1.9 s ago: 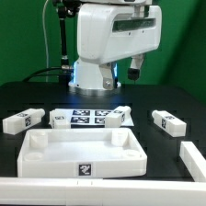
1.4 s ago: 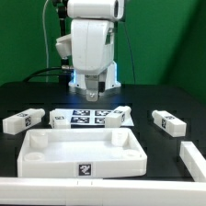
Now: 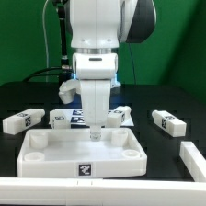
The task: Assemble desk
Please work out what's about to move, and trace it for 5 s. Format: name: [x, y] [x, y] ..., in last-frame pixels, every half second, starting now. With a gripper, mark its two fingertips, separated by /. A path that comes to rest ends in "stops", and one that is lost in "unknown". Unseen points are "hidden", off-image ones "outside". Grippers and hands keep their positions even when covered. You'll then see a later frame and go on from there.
white square tabletop: [82, 152] [82, 152] [83, 153] [91, 155] [99, 156] [120, 161] [126, 162] stops
gripper: [95, 139]/[95, 127] [99, 147]/[98, 134] [98, 141]/[98, 139] [98, 141]/[98, 140] [113, 143]/[113, 141] [136, 149]/[136, 148] [143, 151]/[142, 149] [142, 155]/[141, 145] [146, 132]/[148, 122] [161, 124]/[167, 115] [157, 121]/[173, 114]

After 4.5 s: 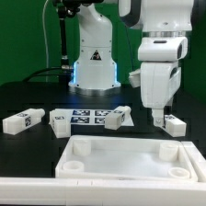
white table leg: [169, 123] [169, 123] [169, 123] [169, 123] [169, 123] [169, 123] [169, 123] [168, 123] [167, 124] [167, 116] [168, 104]
gripper: [161, 124]/[167, 115] [157, 121]/[173, 114] [165, 120]/[192, 115] [166, 119]/[194, 115] [167, 118]/[195, 115] [163, 119]/[189, 117] [162, 121]/[189, 119] [160, 128]/[187, 126] [165, 130]/[182, 129] [168, 127]/[180, 126] [169, 103]/[182, 102]

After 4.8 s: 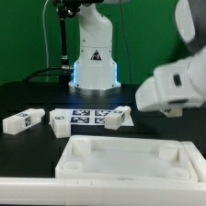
white table leg: [167, 105] [169, 101] [173, 94] [178, 96] [181, 101] [184, 103] [187, 102] [191, 106] [192, 116] [190, 125] [187, 131]
gripper: [168, 104]/[181, 102] [170, 105]/[183, 103] [173, 88]/[188, 86] [176, 87]/[191, 85] [179, 83]/[196, 81] [177, 69]/[195, 68] [178, 70]/[195, 69] [184, 70]/[201, 70] [187, 83]/[204, 83] [185, 96]/[202, 95] [180, 100]/[197, 99]

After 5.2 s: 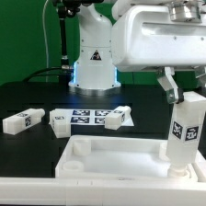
white table leg: [186, 133] [189, 138] [192, 141] [191, 141] [191, 141] [191, 141] [191, 141] [191, 141] [190, 141] stops
gripper: [181, 102]/[198, 101] [184, 108]/[200, 107] [190, 111]/[204, 110] [180, 112]/outside [175, 99]/outside [174, 106]/outside [177, 111]/outside [177, 114]/outside [173, 118]/outside [183, 116]/[200, 112] [183, 115]/[201, 112]

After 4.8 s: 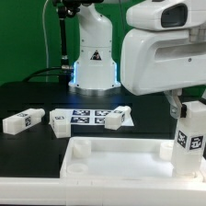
gripper: [183, 116]/[200, 112] [180, 115]/[201, 113] [180, 112]/[201, 114] [185, 112]/[203, 116] [177, 110]/outside [176, 114]/outside [178, 119]/outside [183, 121]/outside [189, 120]/[204, 117] [182, 120]/[203, 120] [178, 119]/[198, 122]

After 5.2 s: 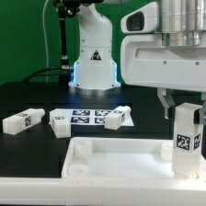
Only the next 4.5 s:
gripper: [178, 119]/[197, 122] [176, 118]/[198, 123] [172, 117]/outside [173, 121]/outside [168, 123]/outside [179, 122]/[195, 119] [179, 122]/[196, 119] [174, 121]/[195, 121] [178, 119]/[198, 122] [181, 119]/[198, 123]

